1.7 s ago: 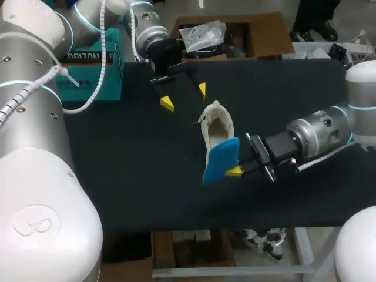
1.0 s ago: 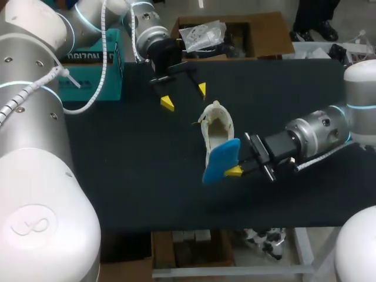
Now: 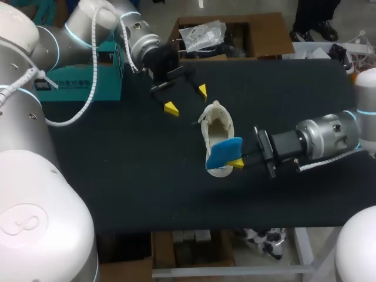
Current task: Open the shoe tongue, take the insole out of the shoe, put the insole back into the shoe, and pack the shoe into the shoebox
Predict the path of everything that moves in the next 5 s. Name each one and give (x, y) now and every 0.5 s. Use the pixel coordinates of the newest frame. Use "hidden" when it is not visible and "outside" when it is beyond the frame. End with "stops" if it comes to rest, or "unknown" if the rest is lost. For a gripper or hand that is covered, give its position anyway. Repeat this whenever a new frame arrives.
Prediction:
blue and cream insole: (224, 153) (226, 145) (221, 143) (219, 138) (216, 140) (216, 138) stops
robot's left gripper: (190, 101) (185, 113) (185, 116) (191, 123) (196, 125) (199, 132) (204, 133) (206, 133) (208, 134) (208, 133) (210, 131)
robot's right gripper: (232, 162) (236, 152) (230, 152) (229, 147) (224, 148) (226, 145) (225, 144) (224, 142) (224, 146) (229, 146) (227, 145)

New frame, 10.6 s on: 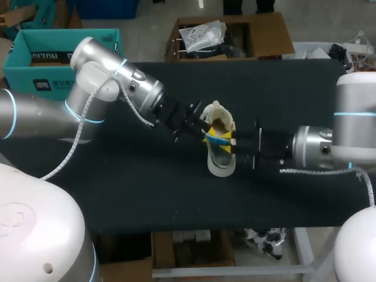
robot's left gripper: (213, 136) (214, 134) (215, 134) (214, 136) (215, 136) (216, 136) (215, 135) (206, 125) (198, 123) (185, 118) (185, 113)
robot's right gripper: (225, 143) (227, 142) (226, 143) (228, 143) (229, 144) (229, 144) (231, 147) (228, 153) (230, 153) (223, 152) (219, 159)

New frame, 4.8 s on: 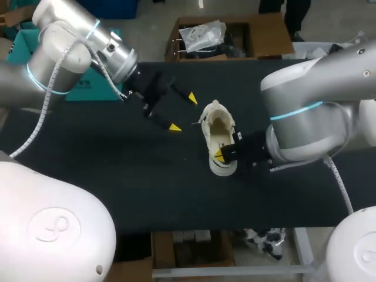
robot's left gripper: (185, 113) (185, 113) (186, 116) (186, 116) (192, 117) (190, 117) (201, 119) (207, 127) (211, 127) (211, 129) (208, 129)
robot's right gripper: (220, 157) (221, 159) (231, 139) (251, 133) (269, 129) (283, 128) (291, 127) (309, 128) (307, 127) (312, 129) (311, 131)

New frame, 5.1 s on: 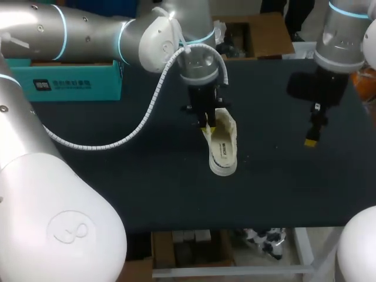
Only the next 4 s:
blue and cream insole: (221, 142) (214, 135) (209, 112) (181, 84) (136, 52) (93, 25) (66, 45) (66, 61) hidden
cream and black sneaker: (221, 138) (214, 132) (209, 109) (181, 80) (136, 47) (94, 21) (67, 40) (67, 58) (72, 62)
robot's left gripper: (208, 129) (203, 119) (201, 100) (181, 52) (128, 7) (80, 4) (56, 22) (59, 43) (64, 47)

